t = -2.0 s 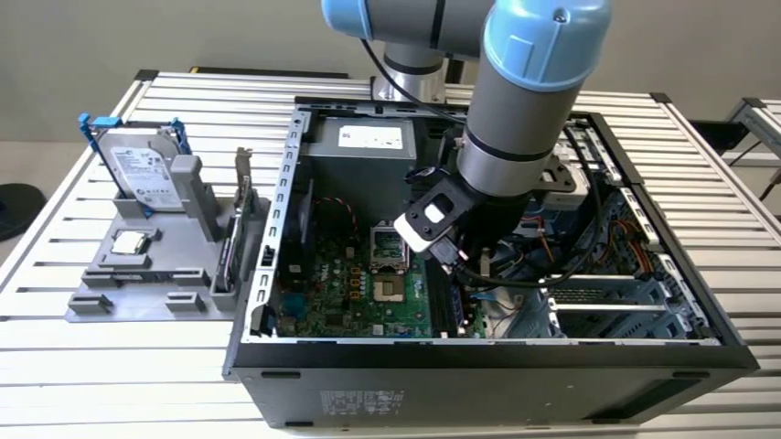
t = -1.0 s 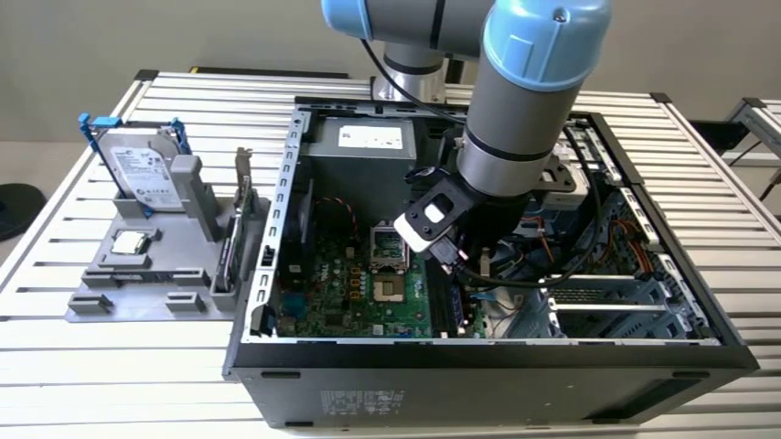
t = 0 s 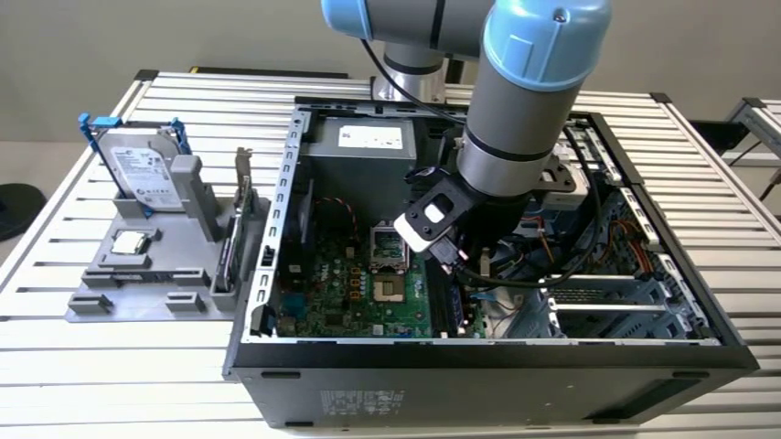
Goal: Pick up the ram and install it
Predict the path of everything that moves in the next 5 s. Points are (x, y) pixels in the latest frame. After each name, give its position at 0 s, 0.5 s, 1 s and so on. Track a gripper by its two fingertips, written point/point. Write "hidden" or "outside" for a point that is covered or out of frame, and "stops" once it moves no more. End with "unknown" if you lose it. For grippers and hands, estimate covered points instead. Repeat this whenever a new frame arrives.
gripper: (459, 281)/(459, 281) (459, 281)/(459, 281) (459, 281)/(459, 281) (459, 281)/(459, 281) (459, 281)/(459, 281) (459, 280)/(459, 280) (461, 275)/(461, 275) (464, 268)/(464, 268) (468, 258)/(468, 258) (472, 248)/(472, 248) (475, 238)/(475, 238)

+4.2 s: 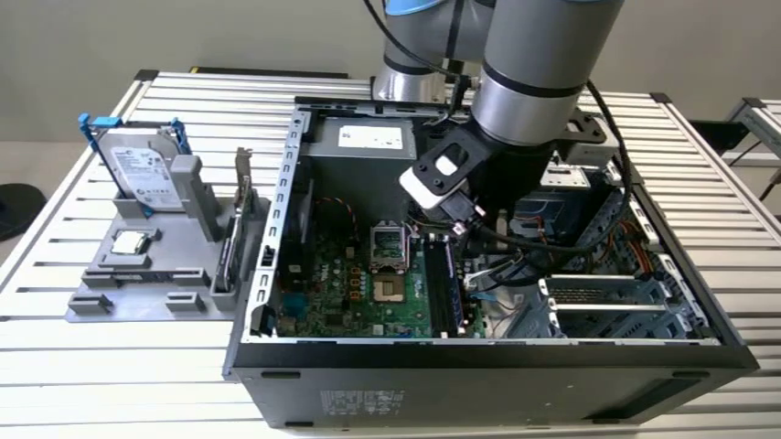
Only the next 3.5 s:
gripper: (469, 255)/(469, 255) (473, 244)/(473, 244) (477, 233)/(477, 233) (482, 222)/(482, 222) (485, 212)/(485, 212) (488, 205)/(488, 205) (490, 199)/(490, 199) (490, 198)/(490, 198)

